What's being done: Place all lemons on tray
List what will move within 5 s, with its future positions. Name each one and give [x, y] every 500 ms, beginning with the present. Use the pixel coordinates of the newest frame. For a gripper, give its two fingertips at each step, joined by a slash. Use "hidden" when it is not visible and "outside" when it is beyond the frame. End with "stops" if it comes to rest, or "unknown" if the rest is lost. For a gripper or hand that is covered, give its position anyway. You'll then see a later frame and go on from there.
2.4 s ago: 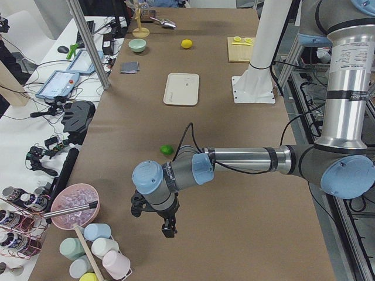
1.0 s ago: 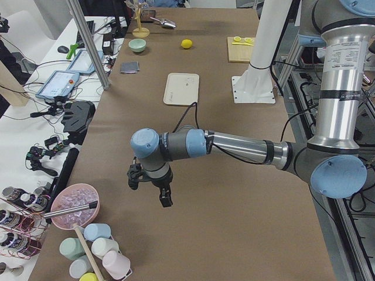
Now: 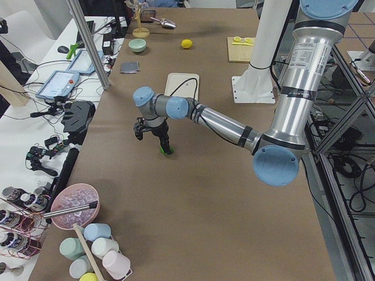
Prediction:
green lime: [166, 150] [166, 150] [166, 150] [166, 150] [166, 151] [167, 150] [167, 144] [165, 137] [162, 129] [159, 118] [158, 111]
robot's left gripper: [170, 154]/[168, 140] [171, 153]/[168, 140] [170, 153]/[168, 140] [169, 155]/[167, 143] [170, 157]/[168, 145] [169, 155]/[168, 147] [170, 148]/[169, 140] [168, 144]/[167, 136] [165, 132]/[164, 125] [162, 123]/[161, 116] [161, 115]/[160, 108]
robot's right gripper: [181, 6]/[182, 1] [180, 14]/[181, 9] [180, 27]/[180, 22] [180, 34]/[180, 29] [181, 40]/[180, 36] [183, 45]/[182, 40] [185, 47]/[184, 42] [186, 46]/[185, 41] [186, 46]/[186, 42] [185, 43]/[184, 39] [179, 40]/[179, 38]

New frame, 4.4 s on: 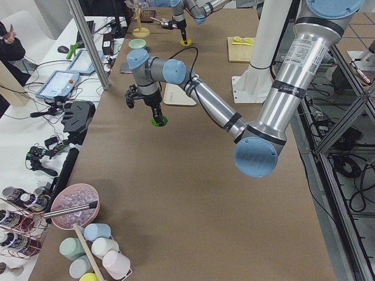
green lime: [159, 121] [158, 113] [159, 106] [159, 99] [160, 92] [162, 87] [167, 87] [171, 87] [174, 88] [174, 93] [173, 96]
yellow lemon: [186, 42] [182, 39] hidden hidden hidden [169, 68] [173, 72] [177, 76] [179, 80] stops
robot's left gripper: [162, 125]/[161, 118] [161, 118]/[160, 111] [162, 106]/[161, 100] [163, 99]/[161, 93] [163, 97]/[161, 91] [165, 91]/[164, 85] [168, 89]/[167, 84] [175, 89]/[174, 84] [177, 92]/[176, 87] [175, 94]/[174, 89] [175, 94]/[174, 85]
robot's right gripper: [186, 44]/[185, 41] [182, 41]/[181, 38] [171, 42]/[169, 39] [162, 48]/[160, 46] [163, 60]/[159, 58] [171, 69]/[166, 67] [175, 73]/[170, 72] [180, 76]/[174, 74] [177, 71]/[171, 70] [171, 64]/[165, 62] [165, 55]/[160, 53]

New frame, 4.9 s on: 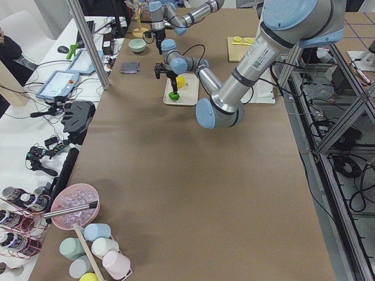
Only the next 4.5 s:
robot's left gripper: [175, 94]/[174, 85] [170, 99]/[169, 90] [153, 122]/[153, 110] [152, 155]/[154, 142] [159, 192]/[161, 174] [167, 225]/[170, 203] [171, 227]/[172, 204] [173, 217]/[172, 194] stops
robot's right gripper: [166, 57]/[161, 55] [162, 45]/[158, 43] [166, 38]/[164, 35] [172, 31]/[172, 26] [173, 20]/[174, 14] [174, 13]/[174, 7] [172, 9]/[174, 4] [172, 8]/[173, 3] [172, 8]/[174, 3] [178, 8]/[179, 2]

